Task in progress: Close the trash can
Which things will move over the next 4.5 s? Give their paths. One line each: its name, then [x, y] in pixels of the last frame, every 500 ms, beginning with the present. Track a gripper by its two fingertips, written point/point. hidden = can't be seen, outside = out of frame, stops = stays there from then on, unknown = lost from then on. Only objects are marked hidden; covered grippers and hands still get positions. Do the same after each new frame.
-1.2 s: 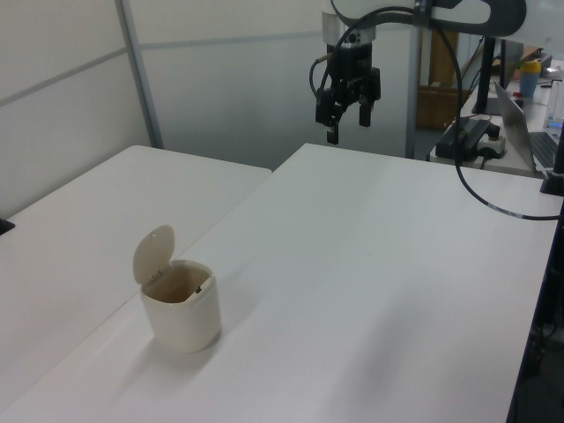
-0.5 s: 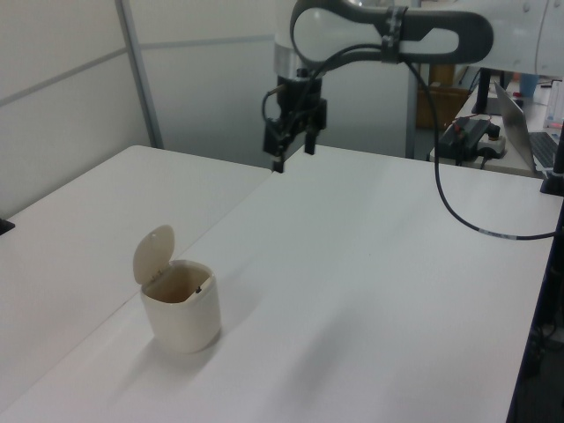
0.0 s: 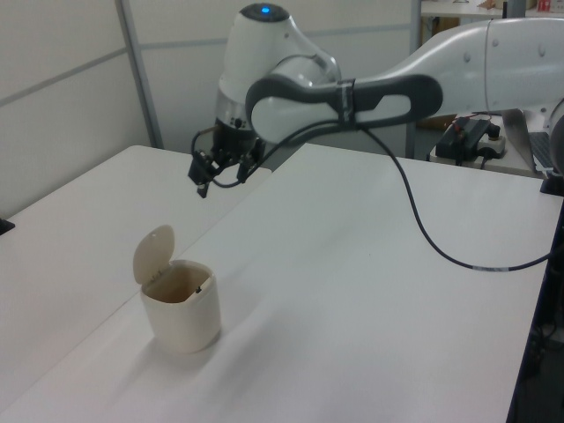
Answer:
cream trash can lid: [154, 255] [154, 255] [154, 255] [154, 255] [161, 258] [171, 269] [177, 278] stops
gripper: [241, 181]/[205, 195] [191, 188]/[157, 201] [162, 201]/[149, 206] [146, 224]/[146, 224] [149, 241]/[149, 241] [160, 269]/[160, 270] [181, 281]/[181, 281] [187, 284]/[186, 285] [187, 242]/[187, 242] [229, 216]/[214, 225]

